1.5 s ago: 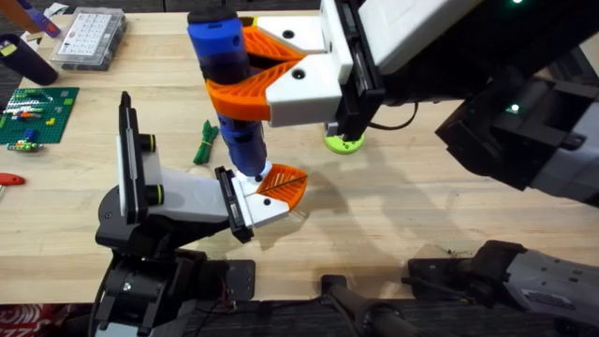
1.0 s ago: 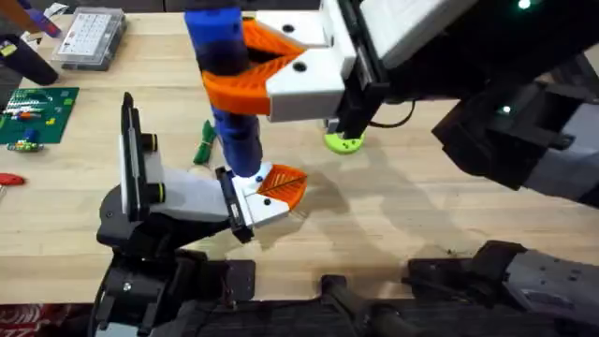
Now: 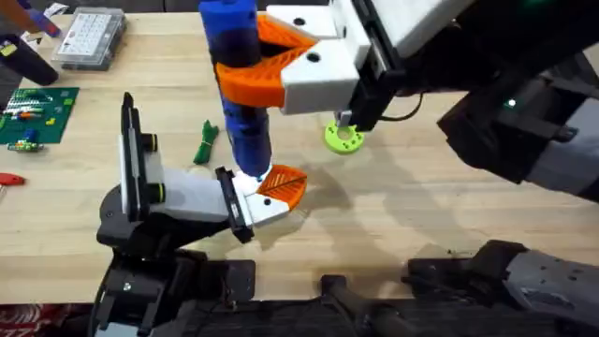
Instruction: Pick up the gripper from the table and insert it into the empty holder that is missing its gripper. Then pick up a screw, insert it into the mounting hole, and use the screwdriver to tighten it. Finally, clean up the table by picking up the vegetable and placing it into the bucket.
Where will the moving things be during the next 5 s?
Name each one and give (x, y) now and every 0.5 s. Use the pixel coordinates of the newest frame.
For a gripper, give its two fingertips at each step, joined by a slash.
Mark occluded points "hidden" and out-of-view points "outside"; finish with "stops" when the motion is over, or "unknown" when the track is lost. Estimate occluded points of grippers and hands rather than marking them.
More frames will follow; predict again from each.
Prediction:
blue electric screwdriver: (240, 81) (244, 78) (249, 75) (251, 83) (241, 89) (239, 78) (237, 78) (226, 86) (229, 86) (237, 92) (237, 93)
robot's right gripper: (218, 55)/(218, 54) (226, 35)/(226, 34) (227, 45)/(227, 44) (229, 65)/(229, 63) (216, 81)/(216, 79) (210, 54)/(209, 52) (214, 59)/(213, 56) (200, 80)/(199, 78) (204, 77)/(203, 75) (216, 80)/(215, 78) (215, 82)/(214, 80)

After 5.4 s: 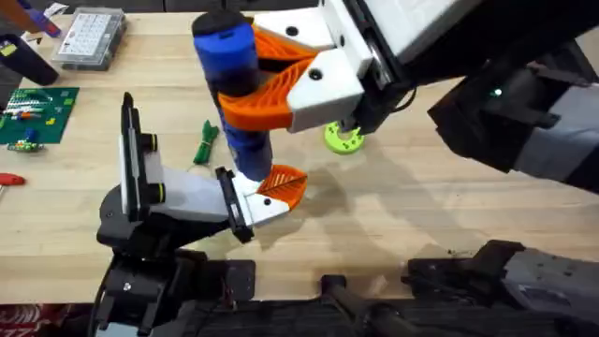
robot's right gripper: (215, 82)/(214, 80) (213, 86)/(212, 85) (212, 86)/(212, 85) (214, 83)/(214, 81) (213, 82)/(212, 80) (212, 81)/(212, 79) (212, 82)/(212, 81) (208, 87)/(208, 85) (208, 86)/(208, 84) (200, 86)/(200, 85) (201, 86)/(200, 84)

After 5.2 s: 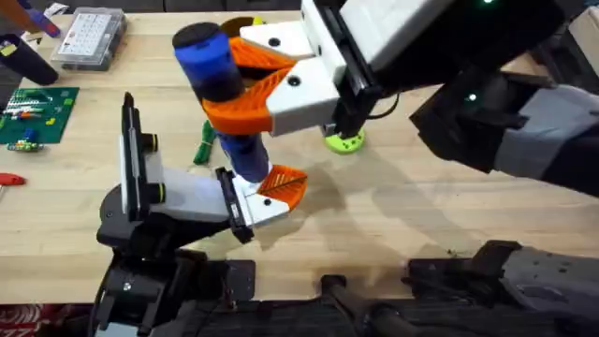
blue electric screwdriver: (226, 98) (230, 96) (233, 93) (233, 92) (231, 96) (232, 93) (251, 74) (270, 54) (362, 55) (433, 75) (457, 84)
robot's right gripper: (201, 90)/(201, 88) (216, 91)/(215, 89) (213, 77)/(213, 75) (212, 81)/(211, 80) (210, 86)/(210, 85) (196, 84)/(196, 83) outside (241, 16)/(241, 15) (340, 37)/(340, 36) (409, 54)/(410, 53) (422, 74)/(422, 73)

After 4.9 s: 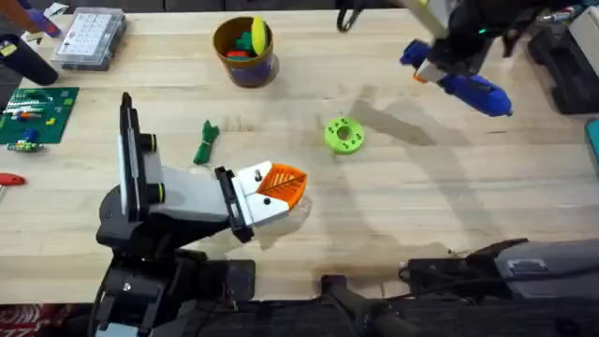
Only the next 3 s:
blue electric screwdriver: (459, 81) (449, 92) (439, 103) (429, 114) (434, 114) (432, 119) (431, 124)
robot's right gripper: (426, 66)/(427, 65) (404, 104)/(404, 104) stops

